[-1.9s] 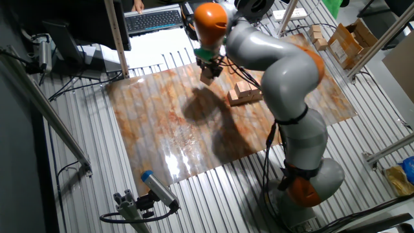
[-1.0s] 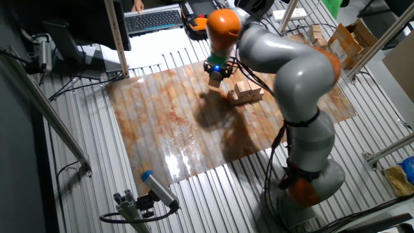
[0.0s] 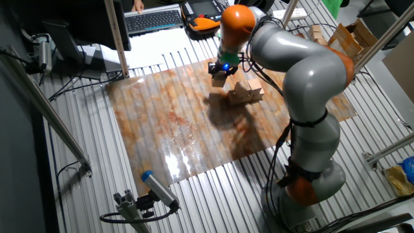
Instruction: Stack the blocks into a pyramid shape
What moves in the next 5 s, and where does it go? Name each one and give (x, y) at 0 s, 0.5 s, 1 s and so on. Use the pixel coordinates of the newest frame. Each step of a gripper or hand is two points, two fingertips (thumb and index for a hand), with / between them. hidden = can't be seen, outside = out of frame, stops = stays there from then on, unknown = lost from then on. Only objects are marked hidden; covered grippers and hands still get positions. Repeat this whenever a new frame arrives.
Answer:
wooden block: (219, 80) (221, 80) (224, 80) (226, 80) (229, 80) (233, 80) (237, 80) (240, 80) (242, 81) stops
gripper: (213, 76)/(224, 77) (215, 78)/(226, 76) (218, 78)/(228, 75) (221, 78)/(231, 75) (223, 76)/(234, 74) (227, 78)/(237, 75) (231, 78)/(241, 75) (233, 78)/(244, 76) (236, 78)/(247, 76) (239, 79)/(249, 76) (240, 79)/(250, 76)

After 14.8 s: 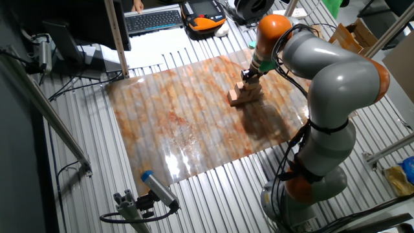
human hand: (142, 8)/(140, 13) (142, 8)/(140, 13) (142, 8)/(140, 13) (142, 8)/(140, 13) (142, 8)/(140, 13) (142, 8)/(140, 13) (142, 8)/(140, 13) (142, 8)/(140, 12) (148, 7)/(144, 9) (150, 1)/(145, 3) (157, 6)/(156, 12)
gripper: (245, 81)/(255, 78) (245, 81)/(256, 78) (245, 80)/(255, 78) (244, 80)/(257, 78) (244, 80)/(257, 78) (246, 75)/(259, 74) (251, 73)/(257, 72) (251, 73)/(251, 73) (250, 74)/(250, 74) (248, 76)/(248, 76) (248, 77)/(248, 77)

